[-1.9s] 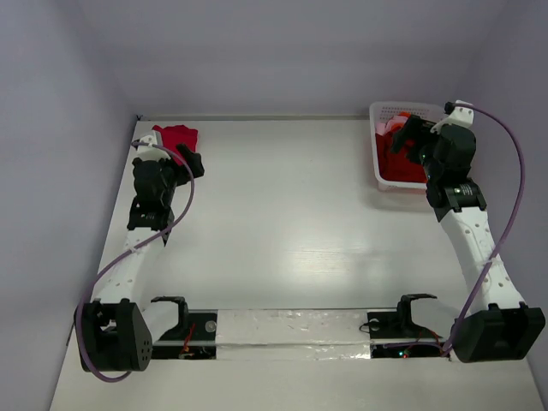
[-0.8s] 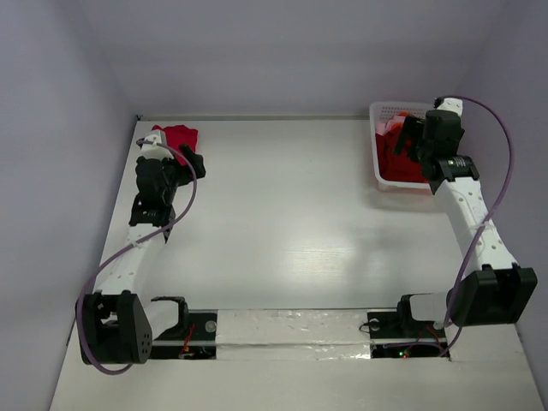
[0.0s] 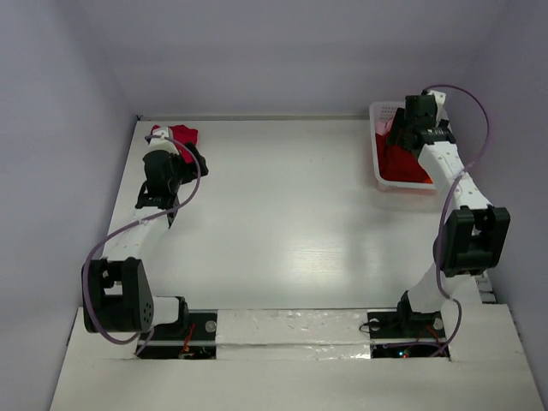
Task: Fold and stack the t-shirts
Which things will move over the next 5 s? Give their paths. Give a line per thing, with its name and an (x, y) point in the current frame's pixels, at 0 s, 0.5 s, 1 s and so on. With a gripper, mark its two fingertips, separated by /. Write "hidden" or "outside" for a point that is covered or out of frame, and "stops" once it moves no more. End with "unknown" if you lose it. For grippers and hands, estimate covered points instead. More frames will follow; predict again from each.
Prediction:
dark red t-shirt: (406, 157) (406, 157) (406, 157) (406, 157) (406, 157) (408, 151) (405, 148) (399, 127) (400, 121) (394, 123) (377, 134)
robot's left gripper: (175, 166)/(203, 159) (177, 166)/(204, 158) (179, 166)/(206, 158) (178, 163)/(206, 155) (179, 165)/(206, 157) (192, 161)/(211, 157) (196, 160)/(220, 155) (204, 155)/(230, 151) (243, 147)/(265, 146) (266, 138)/(289, 139) (286, 124)/(306, 126)
robot's right gripper: (400, 140)/(427, 148) (407, 136)/(431, 144) (420, 128)/(443, 136) (414, 133)/(434, 139) (420, 135)/(420, 135) (432, 115)/(432, 115) (417, 99)/(417, 99) (401, 86)/(401, 86) (421, 52)/(421, 52) (416, 48)/(416, 48) (394, 64)/(394, 64)

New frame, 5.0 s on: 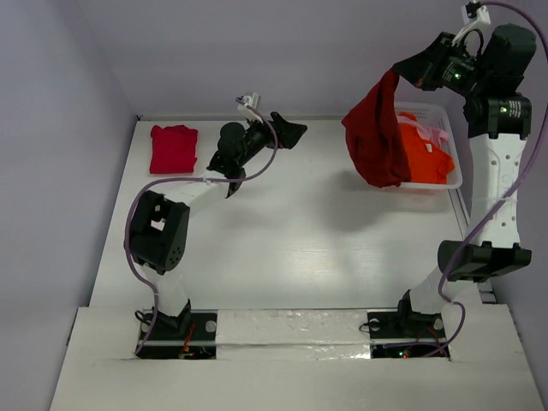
dark red t-shirt: (377, 134) (367, 150) (363, 157) (364, 157) (363, 159) (361, 160) stops
robot's left gripper: (286, 123)/(307, 126) (311, 110)/(330, 124) (330, 125)/(347, 141) (329, 121)/(347, 140) (328, 118)/(346, 138) (328, 117)/(346, 138) (325, 123)/(344, 141) (327, 127)/(347, 144) (313, 124)/(338, 136) (312, 122)/(338, 134) (326, 125)/(347, 136)
robot's right gripper: (394, 64)/(394, 64) (382, 86)/(382, 86) (366, 93)/(366, 93) (358, 100)/(358, 100) (358, 103)/(358, 103) (352, 104)/(352, 104) stops

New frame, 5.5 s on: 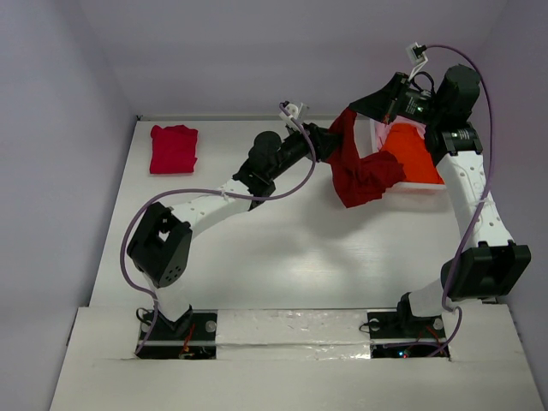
dark red t-shirt: (359, 164) (358, 164) (357, 166) (353, 166) (338, 169) (324, 172) (312, 174) (307, 176) (300, 172) (292, 168) (284, 171)
robot's left gripper: (332, 130)/(341, 135) (332, 131)/(340, 135) (329, 138)/(339, 142) (330, 141)/(331, 142) (324, 139)/(325, 140) (303, 126)/(305, 127) (291, 130)/(293, 131) (288, 131)/(289, 132) (282, 124)/(284, 124) (280, 123)/(282, 123) (277, 122)/(279, 122)
robot's right gripper: (349, 105)/(349, 105) (348, 106)/(348, 106) (347, 107)/(347, 107) (347, 107)/(347, 107) (348, 109)/(348, 109) (363, 123)/(363, 123) (353, 147)/(369, 147) (335, 165)/(353, 166) (317, 184)/(333, 185) (306, 193)/(322, 194) (292, 197)/(308, 198)

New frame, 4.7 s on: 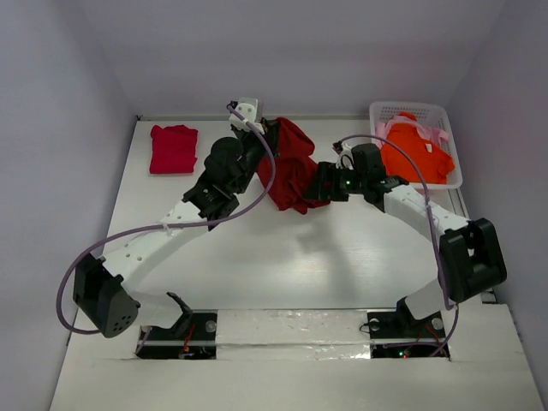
dark red t-shirt: (289, 167) (281, 173) (274, 170) (244, 170) (249, 173) stops
robot's left gripper: (277, 121)/(279, 121) (274, 123)/(276, 123) (252, 115)/(254, 115) (229, 104)/(232, 104) (236, 104)/(238, 104) (244, 102)/(246, 102) (245, 103)/(247, 103) (242, 104)/(244, 105) stops
robot's right gripper: (301, 196)/(316, 197) (289, 200)/(305, 200) (288, 199)/(303, 199) (286, 200)/(302, 200) (286, 200)/(301, 200) (278, 202)/(292, 201) (278, 193)/(296, 189) (274, 187)/(293, 183) (270, 182)/(287, 178) (257, 181)/(272, 175) (267, 179)/(267, 179)

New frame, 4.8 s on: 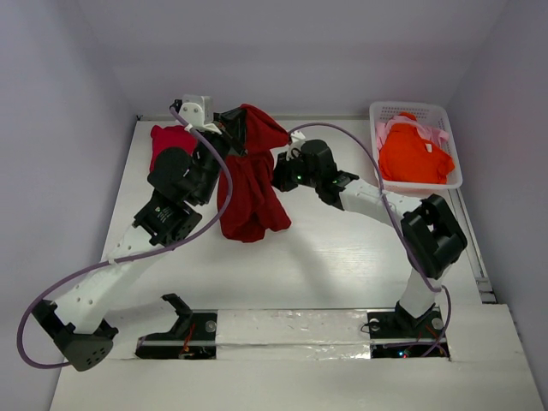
dark red t-shirt: (251, 176) (251, 176) (251, 177) (254, 177) (256, 176) (256, 176) (256, 176) (255, 176) (254, 178) (254, 178) (263, 173)
robot's right gripper: (265, 180)/(265, 180) (281, 172)/(281, 172) (296, 156)/(299, 155) (279, 185)/(290, 181) (270, 196)/(281, 192) (265, 195)/(276, 191) (269, 188)/(281, 183) (269, 181)/(281, 176) (270, 174)/(280, 170) (278, 168)/(278, 168) (304, 148)/(304, 148)

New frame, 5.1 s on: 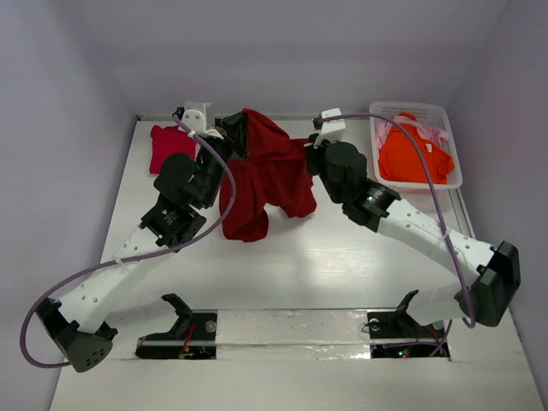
dark red t-shirt: (265, 172) (277, 170) (292, 165) (287, 169) (282, 173) (279, 175) stops
robot's left gripper: (244, 112)/(246, 112) (231, 117)/(233, 117) (208, 119)/(209, 119) (195, 126)/(196, 126) (187, 134)/(189, 134) stops
robot's right gripper: (309, 143)/(309, 143) (335, 128)/(335, 128) (370, 116)/(370, 116) (372, 128)/(372, 128) (368, 135)/(368, 135) (362, 136)/(362, 136) stops

